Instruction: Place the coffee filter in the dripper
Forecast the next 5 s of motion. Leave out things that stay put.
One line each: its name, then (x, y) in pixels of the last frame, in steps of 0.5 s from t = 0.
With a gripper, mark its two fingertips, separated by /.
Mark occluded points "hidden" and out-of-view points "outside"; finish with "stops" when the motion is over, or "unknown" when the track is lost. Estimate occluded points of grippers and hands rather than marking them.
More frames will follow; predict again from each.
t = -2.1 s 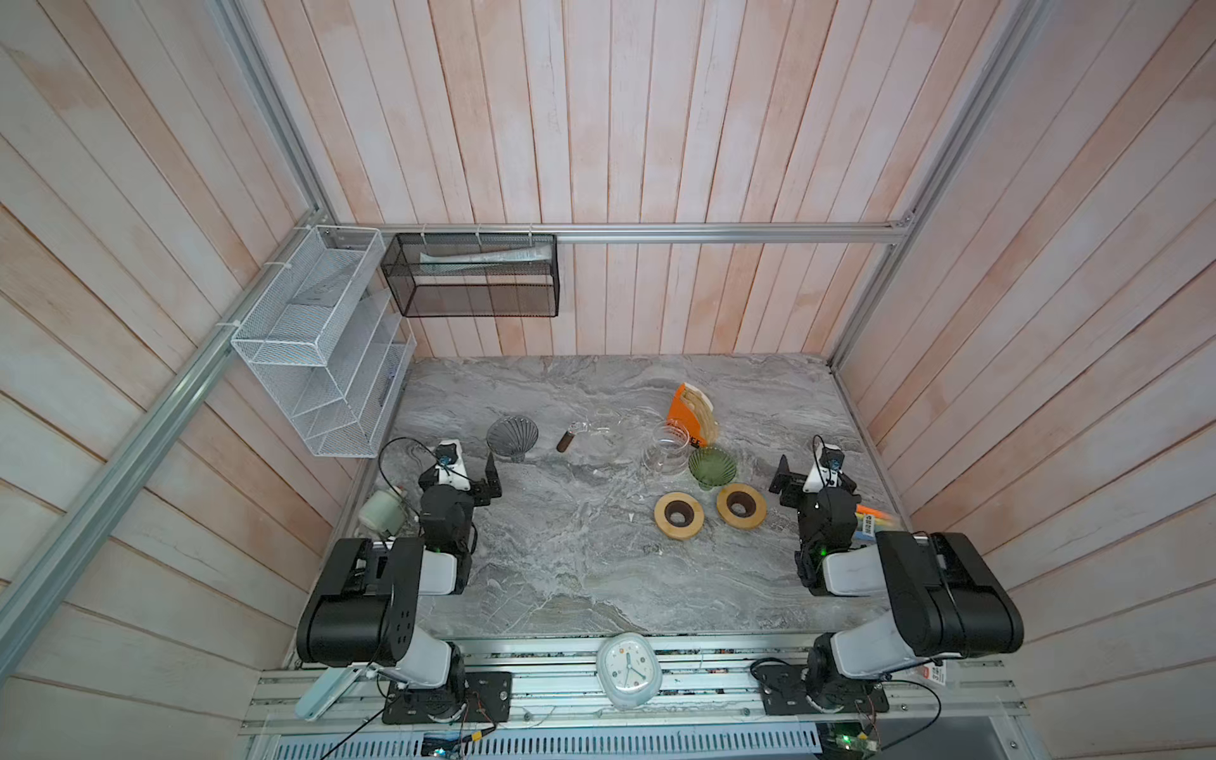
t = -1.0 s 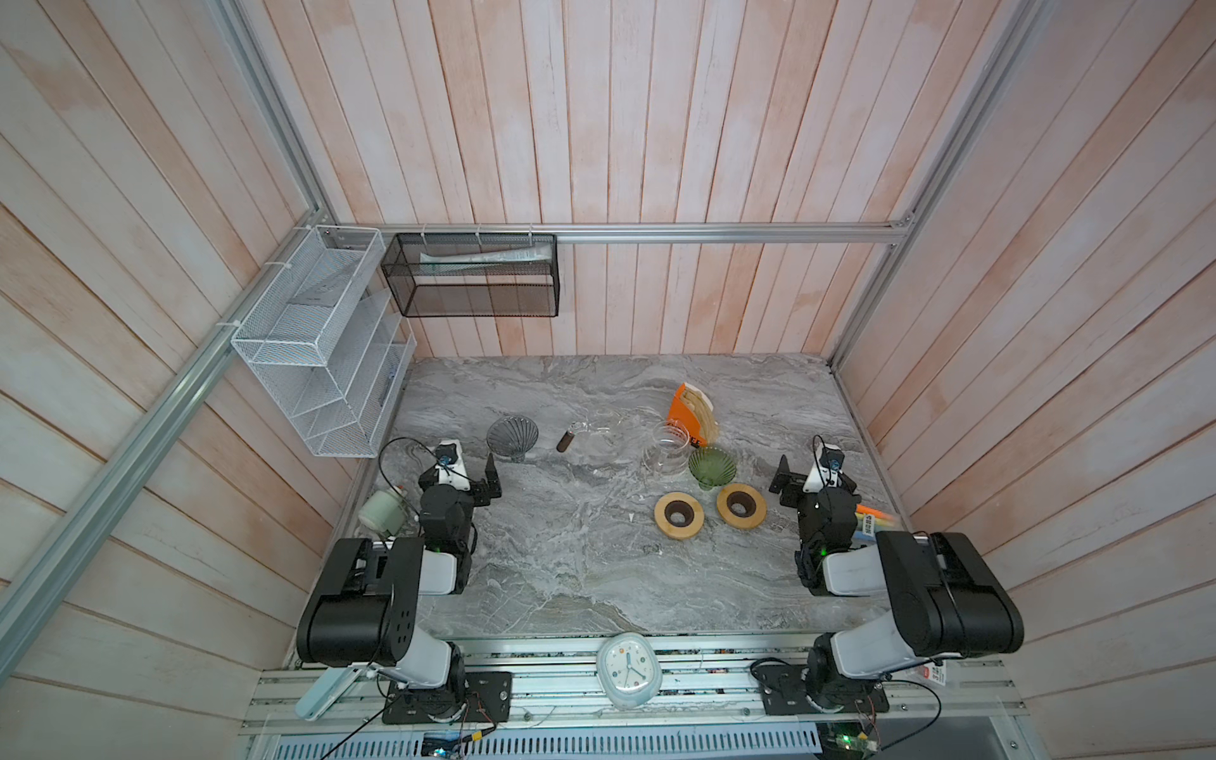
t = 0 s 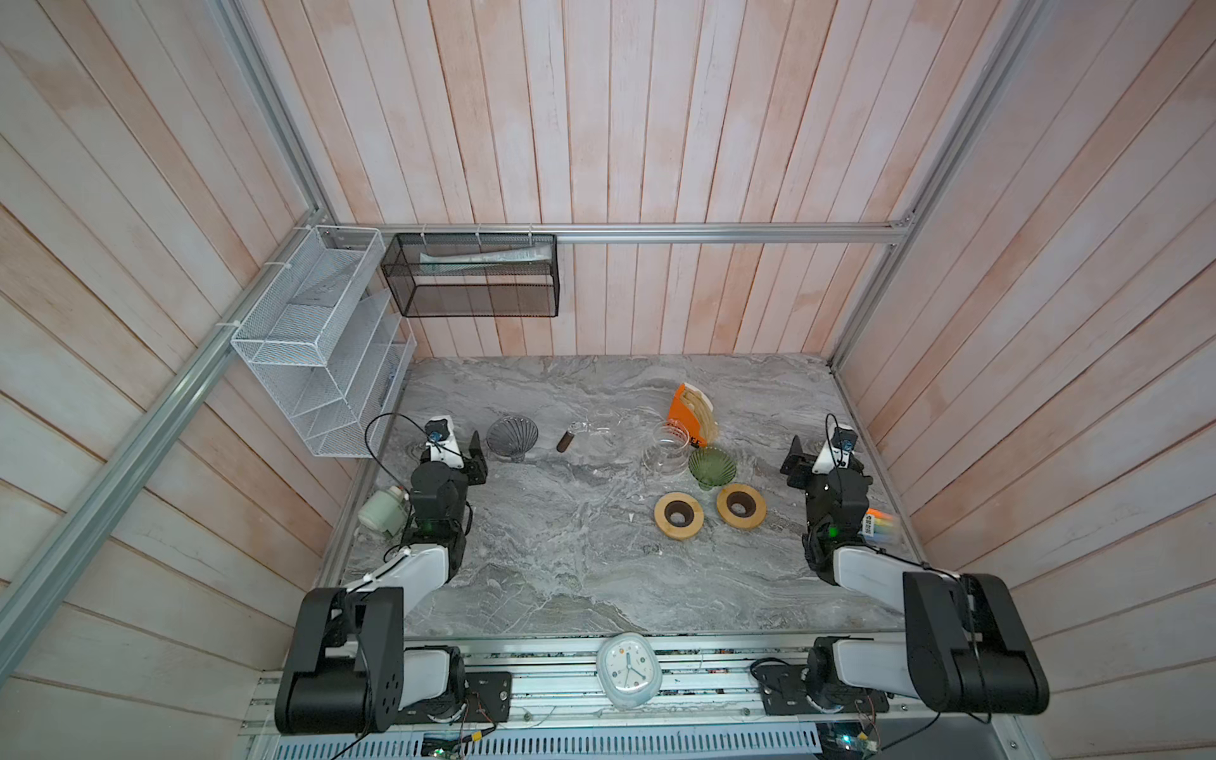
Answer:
left gripper: (426, 433)/(477, 431) (505, 420)/(534, 424) (563, 412)/(581, 417) (575, 411)/(590, 417) (578, 416)/(591, 424) (581, 427)/(593, 437) (583, 437)/(595, 446) (583, 437)/(593, 445) (586, 441)/(595, 449) (590, 446)/(601, 453) (595, 458)/(607, 465)
right gripper: (796, 435)/(847, 437) (769, 439)/(811, 441) (756, 436)/(791, 440) stops

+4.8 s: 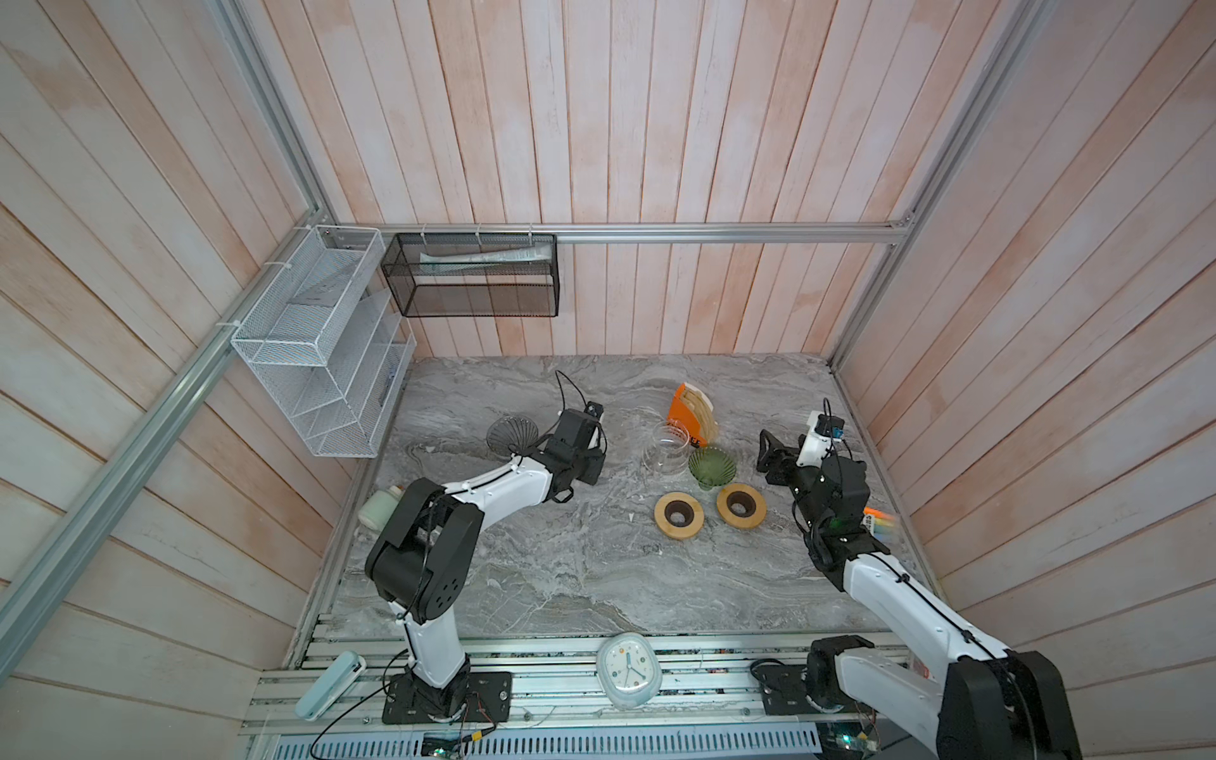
glass carafe with brown handle: (602, 454) (606, 477) hidden hidden hidden hidden hidden (599, 559) (595, 545) (590, 537) (589, 534)
left gripper: (593, 448)/(604, 456) (599, 471)/(610, 479) (608, 511)/(619, 519) (614, 560)/(625, 568) (615, 585)/(627, 593) (608, 587)/(619, 595) (595, 574)/(606, 581) (585, 559)/(597, 566) (580, 541)/(593, 551) (581, 522)/(599, 534) (586, 487)/(604, 494)
right gripper: (762, 429)/(796, 435) (760, 429)/(794, 435) (751, 433)/(785, 437) (737, 437)/(773, 439) (729, 437)/(767, 439) (728, 431)/(766, 433) (718, 435)/(756, 435) (705, 446)/(741, 443) (690, 460)/(720, 460) (697, 477)/(717, 477) (694, 507)/(704, 497)

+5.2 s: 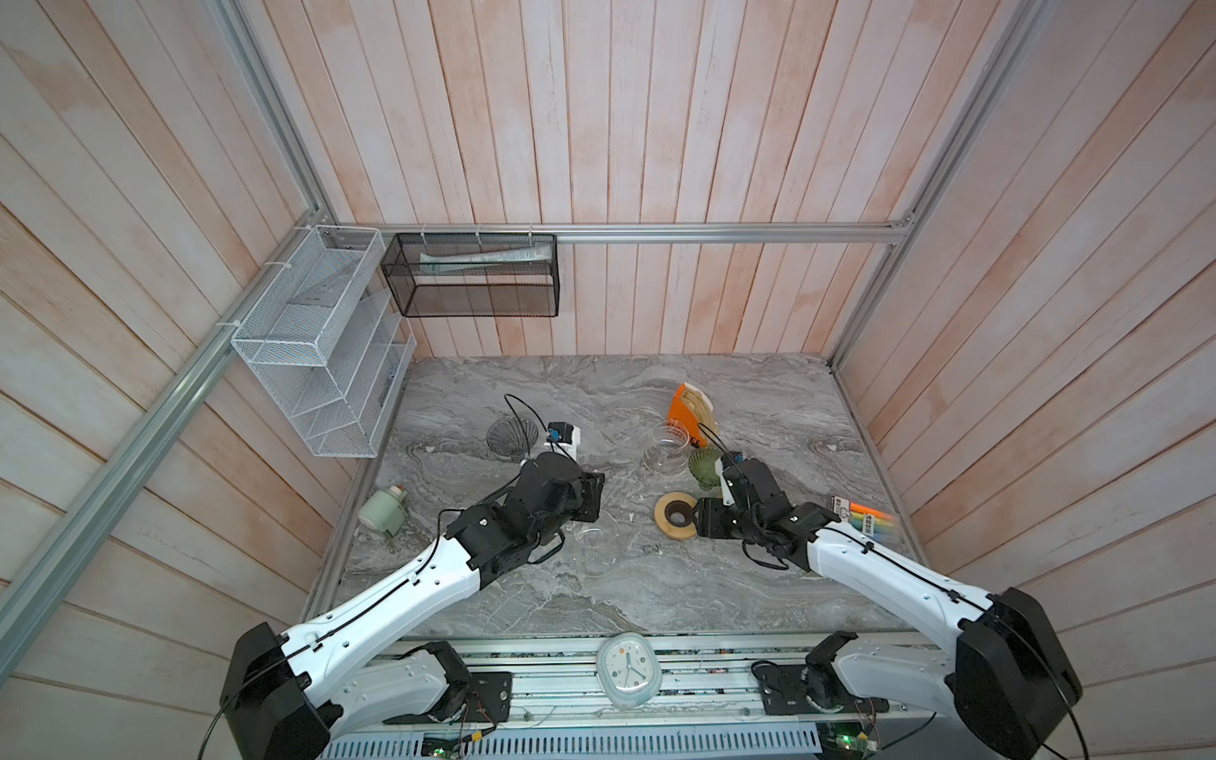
left gripper: (589, 473)/(606, 477) (576, 467)/(597, 467) (570, 465)/(591, 465) (568, 465)/(589, 465) (566, 465)/(587, 465) (563, 467)/(580, 467) (562, 469)/(580, 469) (562, 471)/(580, 471) stops
right gripper: (692, 519)/(697, 503) (675, 526)/(678, 511) (671, 522)/(675, 505) (671, 521)/(675, 504) (672, 521)/(676, 505) (680, 519)/(684, 502) (673, 522)/(677, 507) (669, 524)/(672, 509) (667, 522)/(671, 509) (668, 519)/(671, 508) (668, 503)/(672, 494)

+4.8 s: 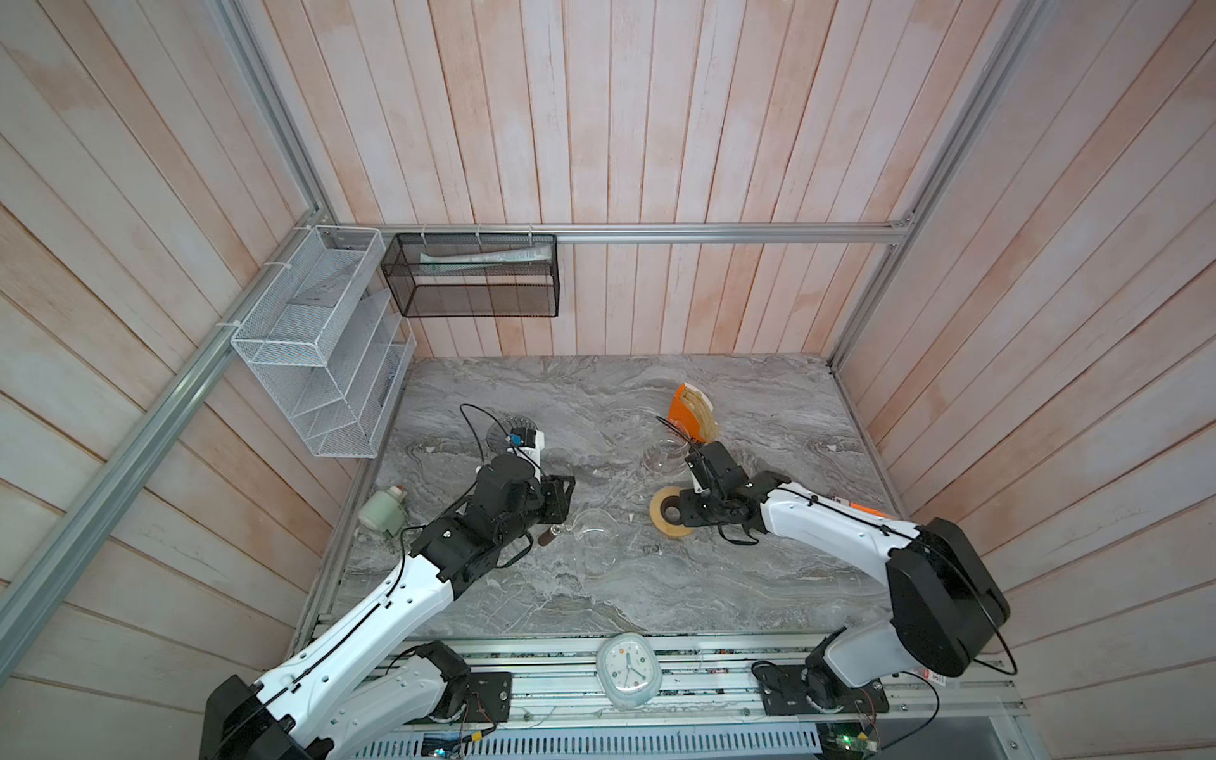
wooden ring holder: (675, 511) (657, 484) (606, 511) (597, 522) stops
left gripper: (559, 475)/(576, 477) (553, 477)/(568, 481) (517, 465)/(530, 469) (517, 460)/(532, 464) (517, 460)/(532, 464) (516, 460)/(531, 464) (515, 460)/(530, 464) (515, 463)/(530, 467) (515, 464)/(530, 467) (513, 445)/(528, 451) (490, 415)/(507, 432)
right gripper: (671, 511)/(675, 502) (663, 488)/(667, 479) (612, 515)/(610, 503) (604, 522)/(600, 511) (600, 522)/(597, 511) (598, 522)/(594, 511) (597, 523)/(593, 511) (600, 526)/(593, 508) (604, 528)/(593, 504) (627, 492)/(612, 469) (654, 439)/(640, 416)

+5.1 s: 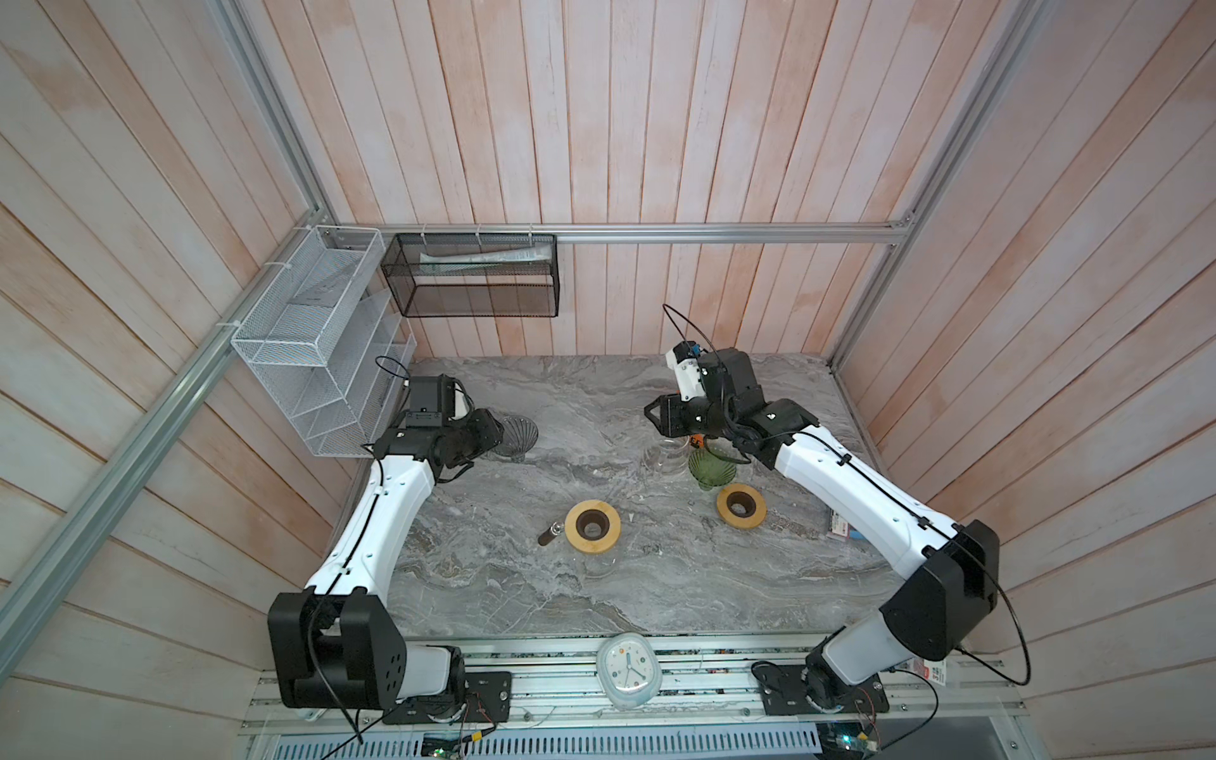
grey ribbed glass dripper: (511, 437) (511, 437) (511, 437) (511, 437) (514, 430) (518, 423) (530, 412) (565, 439) (588, 491) (593, 506) (593, 509)
left gripper: (486, 410)/(504, 429) (474, 410)/(493, 433) (475, 403)/(494, 430) (478, 406)/(494, 431) (484, 403)/(498, 427) (490, 400)/(502, 421) (501, 392)/(513, 414) (534, 421)/(546, 437) (558, 471)/(569, 485) (564, 485)/(575, 499) (564, 488)/(576, 501)
right gripper: (657, 431)/(644, 408) (666, 417)/(651, 398) (670, 414)/(655, 395) (671, 416)/(656, 397) (671, 417)/(657, 398) (672, 418)/(658, 399) (676, 417)/(662, 397) (677, 432)/(660, 408) (669, 469)/(644, 445) (652, 488)/(625, 464) (645, 492)/(618, 469)

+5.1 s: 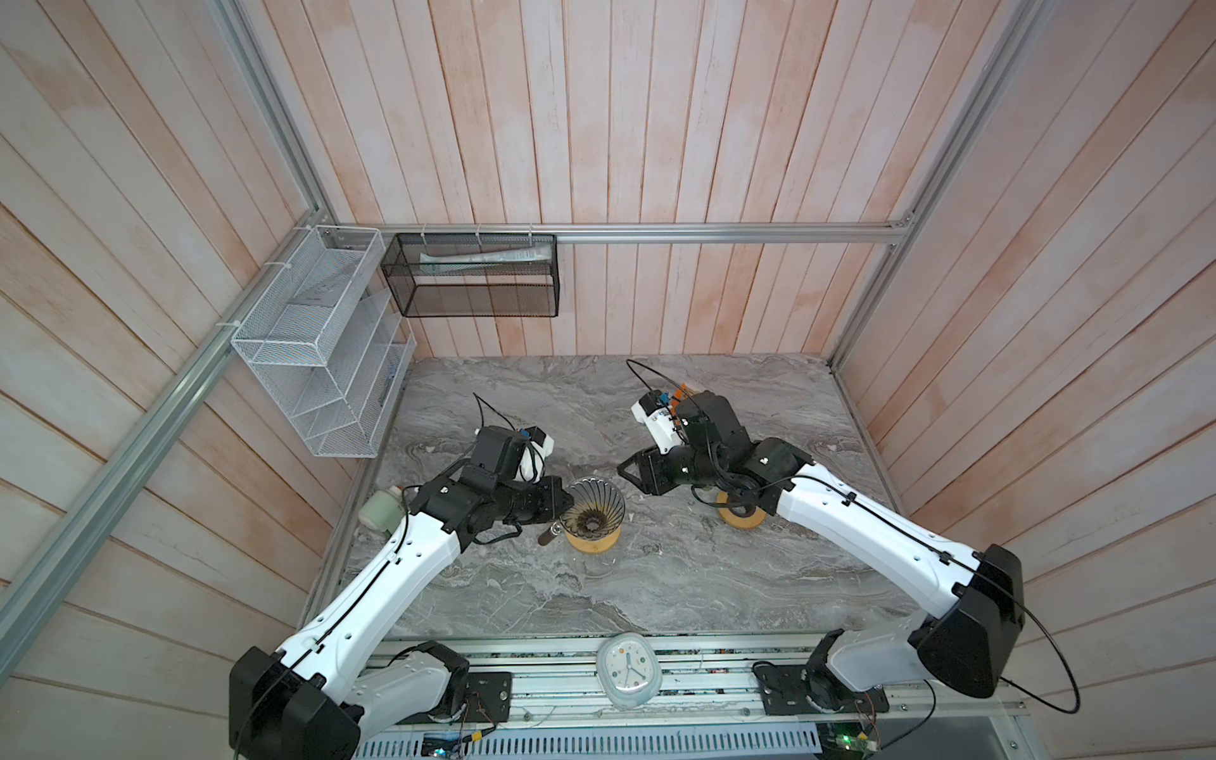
right gripper: (644, 492)/(617, 469) (642, 499)/(616, 477) (640, 508)/(615, 488) (639, 514)/(614, 495) (640, 517)/(615, 498) (638, 519)/(615, 500) (634, 517)/(614, 498) (633, 513)/(614, 494) (631, 507)/(616, 488) stops

